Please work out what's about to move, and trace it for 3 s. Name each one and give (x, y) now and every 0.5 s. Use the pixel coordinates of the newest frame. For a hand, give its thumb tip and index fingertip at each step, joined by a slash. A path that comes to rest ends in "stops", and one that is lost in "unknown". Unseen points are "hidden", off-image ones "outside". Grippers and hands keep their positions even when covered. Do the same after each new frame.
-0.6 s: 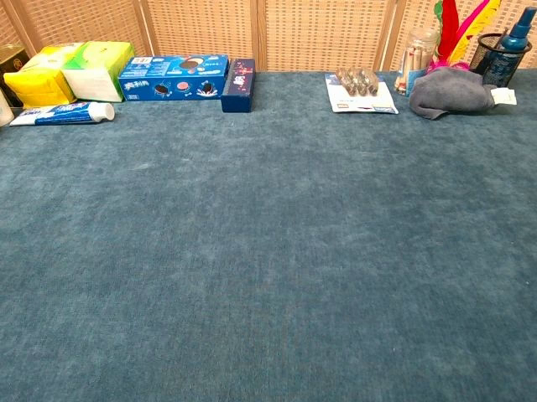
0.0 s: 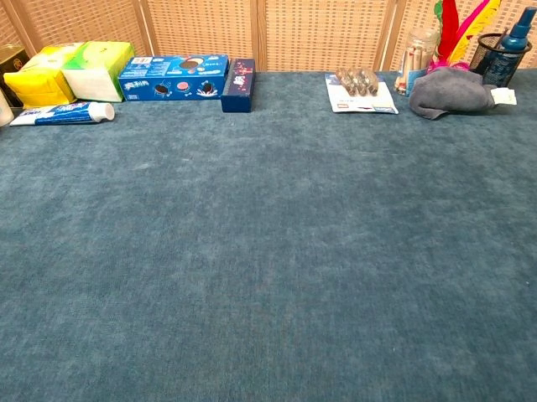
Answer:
left robot hand: outside outside outside (141, 37)/(136, 22) (193, 38)/(186, 19) (211, 40)/(201, 15) (215, 39)/(202, 11)
right robot hand: outside outside outside (522, 27)/(524, 11) (524, 30)/(527, 14) (529, 30)/(534, 13) (527, 28)/(534, 10)

